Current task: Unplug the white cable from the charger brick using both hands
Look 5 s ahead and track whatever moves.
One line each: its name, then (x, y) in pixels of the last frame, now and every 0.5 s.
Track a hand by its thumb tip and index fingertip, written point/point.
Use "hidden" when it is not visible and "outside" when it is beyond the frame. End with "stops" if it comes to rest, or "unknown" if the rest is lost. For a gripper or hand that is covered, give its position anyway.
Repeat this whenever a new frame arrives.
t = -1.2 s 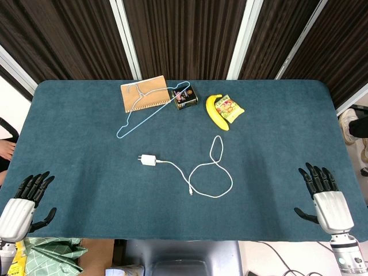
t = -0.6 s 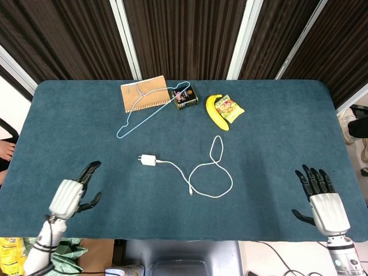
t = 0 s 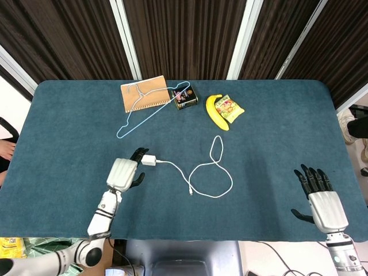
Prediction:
white charger brick: (148, 160) (148, 160) (148, 160) (152, 165) (156, 174) (153, 181) (154, 182) (156, 183) stops
white cable: (204, 170) (204, 170) (204, 169) (205, 170) (207, 173) (207, 175) stops
left robot hand: (143, 173)/(148, 150) (148, 168)/(153, 150) (148, 167)/(152, 152) (151, 170)/(153, 157) (154, 179)/(157, 166) (151, 186)/(154, 172) (152, 187)/(155, 174) (154, 188)/(157, 175) stops
right robot hand: (291, 210)/(294, 170) (292, 211)/(294, 171) (292, 212)/(294, 172) (280, 213)/(280, 173) (240, 208)/(239, 178) (198, 194)/(199, 180) (182, 188)/(183, 177) (173, 187)/(174, 177) (167, 188)/(168, 180) (165, 188)/(166, 182) (165, 187)/(166, 182)

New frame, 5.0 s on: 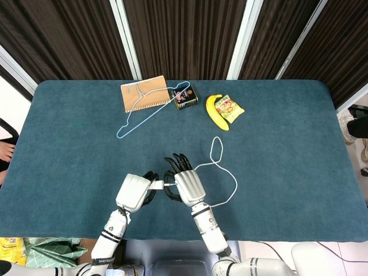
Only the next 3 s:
white charger brick: (155, 185) (157, 185) (155, 180) (149, 177) (141, 174) stops
white cable: (208, 177) (208, 177) (211, 175) (216, 174) (220, 172) stops
left robot hand: (155, 190)/(158, 177) (156, 190)/(159, 176) (154, 186)/(157, 172) (147, 182)/(150, 169) (140, 179)/(143, 166) (137, 180)/(145, 159) (79, 198)/(82, 169)
right robot hand: (165, 187)/(166, 182) (167, 186)/(167, 181) (177, 182)/(178, 176) (195, 174)/(197, 169) (216, 166)/(218, 161) (225, 174)/(222, 144) (298, 212)/(302, 173)

